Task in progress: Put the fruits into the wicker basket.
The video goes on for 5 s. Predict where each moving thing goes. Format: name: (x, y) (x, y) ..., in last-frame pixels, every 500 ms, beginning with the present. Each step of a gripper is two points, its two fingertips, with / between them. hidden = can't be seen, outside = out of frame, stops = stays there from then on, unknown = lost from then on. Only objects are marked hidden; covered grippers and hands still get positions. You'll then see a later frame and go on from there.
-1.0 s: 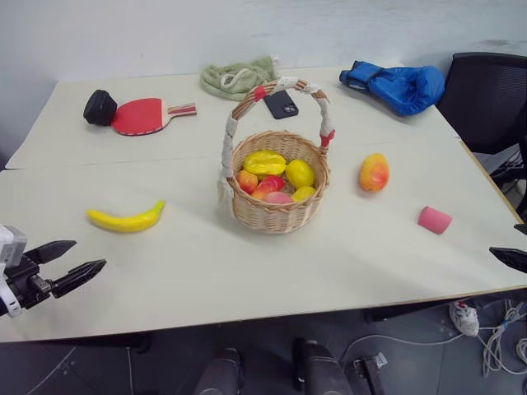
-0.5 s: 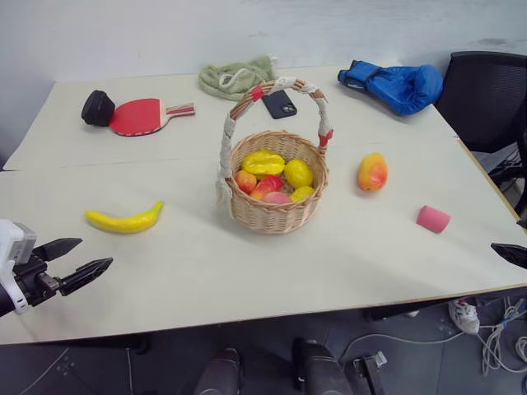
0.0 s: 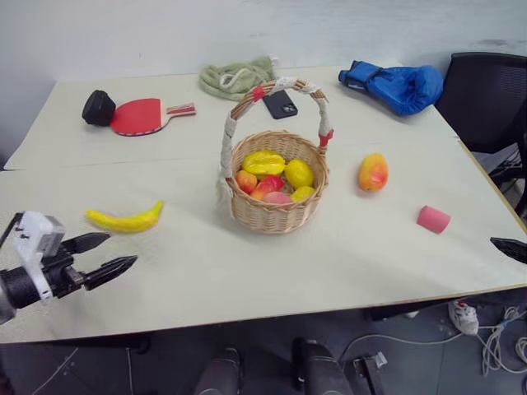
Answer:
pink foam cylinder: (434, 220) (428, 216) (450, 225) (471, 234) (471, 244) hidden (478, 258) hidden (473, 254) hidden hidden
yellow banana: (125, 221) hidden hidden hidden hidden (114, 228) (124, 222) (121, 226) (182, 221) (239, 206) (275, 188)
orange-red mango: (373, 173) (367, 170) (367, 170) (367, 170) (366, 169) (359, 168) (376, 170) (372, 169) (372, 169) (380, 171) (389, 174)
wicker basket: (276, 170) (269, 170) (269, 170) (269, 170) (268, 170) (263, 170) (278, 168) (276, 168) (276, 168) (286, 165) (296, 161)
left gripper: (110, 235)/(137, 258) (221, 226)/(222, 275) (224, 224)/(226, 274) (228, 222)/(229, 273) (225, 215)/(225, 264) (166, 192)/(171, 230) (122, 203)/(120, 239) (120, 221)/(119, 241) (174, 222)/(179, 242) (233, 199)/(242, 221) (277, 172)/(292, 192)
right gripper: (490, 239)/(519, 216) (417, 230)/(443, 208) (439, 236)/(464, 218) (461, 242)/(485, 228) (446, 245)/(468, 230) (375, 228)/(394, 189) (306, 235)/(317, 184) (306, 235)/(319, 186) (343, 221)/(366, 182) (344, 220)/(370, 184) (343, 218)/(371, 183)

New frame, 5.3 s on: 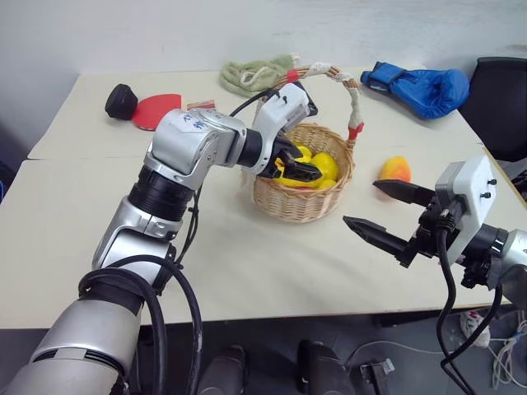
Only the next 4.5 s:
pink foam cylinder: hidden (491, 263) hidden hidden hidden hidden (479, 249) (479, 249) (482, 249) (484, 249)
yellow banana: (296, 178) (293, 178) (292, 178) (288, 178) (283, 178) (282, 177) (282, 176) (306, 168) (336, 159) (366, 149)
orange-red mango: (394, 175) (393, 174) (392, 174) (388, 167) (376, 161) (331, 158) (285, 155) (313, 151) (348, 147) (383, 143)
wicker basket: (301, 159) (299, 159) (298, 159) (294, 158) (289, 158) (287, 156) (284, 155) (312, 151) (351, 146) (390, 142)
left gripper: (303, 156)/(322, 174) (280, 156)/(287, 192) (262, 153)/(259, 202) (259, 149)/(255, 199) (251, 144)/(252, 191) (245, 145)/(247, 190) (238, 146)/(243, 188) (247, 143)/(252, 185) (256, 139)/(261, 182) (265, 136)/(270, 179)
right gripper: (343, 217)/(372, 183) (374, 195)/(409, 174) (388, 170)/(417, 166) (377, 167)/(401, 165) (365, 172)/(391, 166) (335, 164)/(363, 152) (305, 156)/(335, 138) (355, 142)/(382, 130) (400, 135)/(420, 128) (445, 128)/(458, 127)

